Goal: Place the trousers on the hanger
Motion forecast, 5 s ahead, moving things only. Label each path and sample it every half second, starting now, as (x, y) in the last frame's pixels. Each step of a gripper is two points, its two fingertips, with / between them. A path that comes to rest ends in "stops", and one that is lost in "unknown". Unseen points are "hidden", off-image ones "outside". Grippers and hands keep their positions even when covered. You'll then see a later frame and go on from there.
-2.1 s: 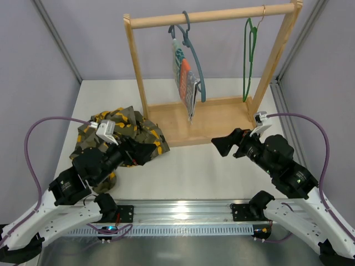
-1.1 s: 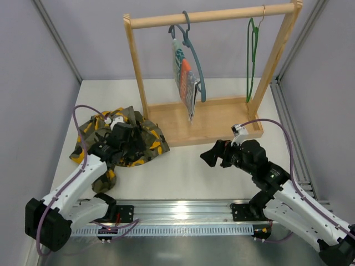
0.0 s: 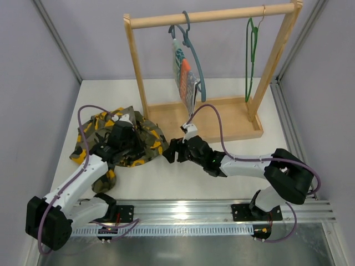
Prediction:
camouflage trousers: (118, 142) (118, 142) (119, 145) (131, 153) (139, 158) (136, 158) stops
robot's left gripper: (146, 146)/(146, 146) (130, 147)/(146, 140) (127, 148)/(143, 141) (126, 146)/(142, 139) (140, 152)/(155, 145) (138, 151)/(153, 144) (136, 147)/(151, 141) (141, 135)/(151, 131) (146, 114)/(156, 110) (145, 106)/(154, 100) (136, 127)/(150, 121)
robot's right gripper: (164, 153)/(176, 149) (159, 149)/(172, 145) (168, 147)/(168, 147) (197, 158)/(197, 158) (204, 162)/(204, 162) (189, 162)/(189, 162) (175, 153)/(176, 153) (185, 160)/(185, 160) (186, 159)/(186, 159) (183, 156)/(184, 156) (186, 155)/(186, 155)

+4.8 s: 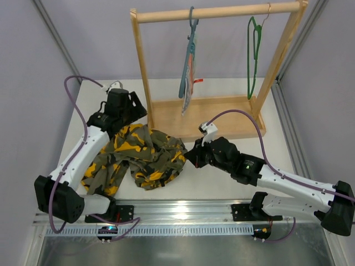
camouflage trousers: (135, 158) (135, 158) (136, 159) (145, 162) (156, 166) (156, 166) (159, 164) (181, 156) (202, 158) (204, 158) (194, 157)
robot's left gripper: (133, 118)/(146, 111) (143, 146)/(155, 141) (142, 134)/(142, 134) (151, 135)/(152, 135) (156, 148)/(169, 146) (159, 148)/(171, 146) (162, 145)/(162, 145) (103, 101)/(103, 101) (90, 115)/(90, 115) (76, 119)/(76, 119) (78, 121)/(78, 121)
robot's right gripper: (185, 155)/(185, 155) (186, 156)/(186, 155) (186, 150)/(186, 150) (205, 146)/(205, 146) (216, 152)/(216, 152) (215, 153)/(216, 153) (219, 152)/(219, 152) (279, 123)/(279, 123) (294, 125)/(294, 125) (261, 127)/(261, 127) (258, 120)/(258, 120)

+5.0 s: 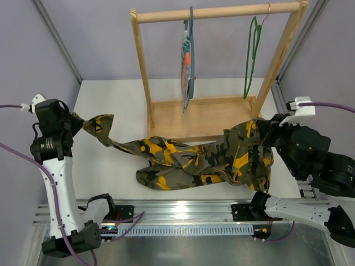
camouflage trousers: (194, 157) (195, 158) (194, 158) (194, 160) (194, 160) (194, 160) (197, 156) (209, 153) (203, 160) (200, 162) (200, 162)
robot's left gripper: (78, 121)/(78, 121) (73, 121)/(73, 121) (70, 124)/(70, 124) (79, 127)/(79, 127) (84, 127)/(84, 127) (84, 125)/(84, 125) (82, 123)/(82, 123) (69, 120)/(69, 120) (77, 136)/(84, 120) (89, 144)/(97, 131) (95, 155)/(99, 150)
robot's right gripper: (258, 120)/(258, 120) (252, 124)/(252, 124) (251, 122)/(254, 123) (248, 132)/(263, 140) (249, 158)/(260, 170) (251, 161)/(256, 166) (284, 130)/(284, 130) (319, 117)/(319, 117) (287, 127)/(287, 127) (275, 125)/(275, 125) (271, 124)/(271, 125)

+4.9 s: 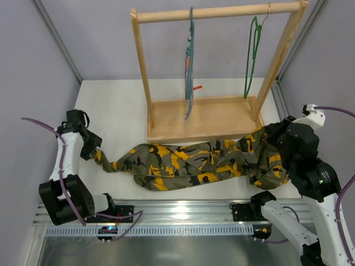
camouflage trousers: (200, 162) (199, 162) (196, 162) (194, 163) (194, 159) (195, 150) (199, 156) (192, 159) stops
robot's left gripper: (91, 157)/(99, 147) (99, 112)/(99, 112) (75, 154)/(82, 145) (93, 153)/(100, 143) (100, 153)/(100, 153) (76, 116)/(76, 116) (80, 154)/(81, 153) (72, 150)/(75, 133) (79, 167)/(83, 154) (82, 173)/(85, 161) (82, 166)/(84, 153)
robot's right gripper: (271, 125)/(271, 125) (276, 125)/(276, 126) (277, 126)/(277, 126) (272, 126)/(272, 127) (272, 126)/(272, 126) (287, 115)/(287, 115) (290, 112)/(290, 112) (284, 112)/(284, 112) (280, 113)/(280, 113) (278, 115)/(278, 116) (276, 116)/(276, 117)

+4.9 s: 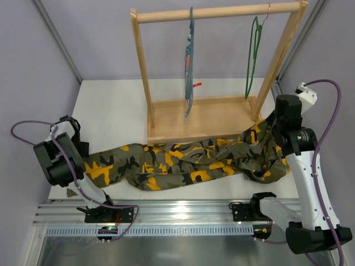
camouflage trousers: (190, 161) (190, 161) (190, 161) (190, 158) (190, 153) (191, 151) (193, 146) stops
robot's left gripper: (83, 169)/(86, 157) (83, 164)/(86, 153) (85, 156)/(85, 156) (83, 154)/(83, 154) (65, 128)/(65, 128) (75, 129)/(75, 129) (84, 119)/(84, 119) (83, 119)/(83, 119) (88, 115)/(95, 107) (129, 136)/(142, 133) (150, 164)/(163, 165)
robot's right gripper: (277, 116)/(277, 116) (277, 117)/(277, 117) (279, 119)/(279, 120) (289, 121)/(290, 121) (315, 124)/(315, 124) (308, 106)/(308, 106) (302, 106)/(302, 106) (291, 106)/(291, 106) (280, 105)/(291, 114) (236, 126)/(250, 129) (226, 138)/(238, 142)

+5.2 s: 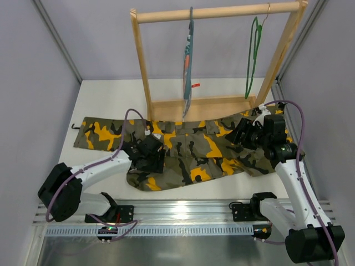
robot's left gripper: (149, 169)/(162, 171) (150, 167)/(150, 167) (141, 161)/(149, 160) (146, 174)/(157, 175) (150, 175)/(150, 175) (134, 158)/(134, 158) (118, 152)/(118, 152) (117, 152)/(117, 152) (117, 152)/(117, 152) (118, 152)/(118, 152) (120, 155)/(120, 155)
robot's right gripper: (226, 137)/(238, 141) (234, 135)/(246, 140) (248, 135)/(259, 145) (247, 133)/(259, 143) (248, 133)/(259, 143) (257, 135)/(268, 146) (280, 152)/(287, 165) (280, 160)/(286, 173) (280, 163)/(283, 168) (283, 159)/(286, 167) (290, 159)/(294, 171)

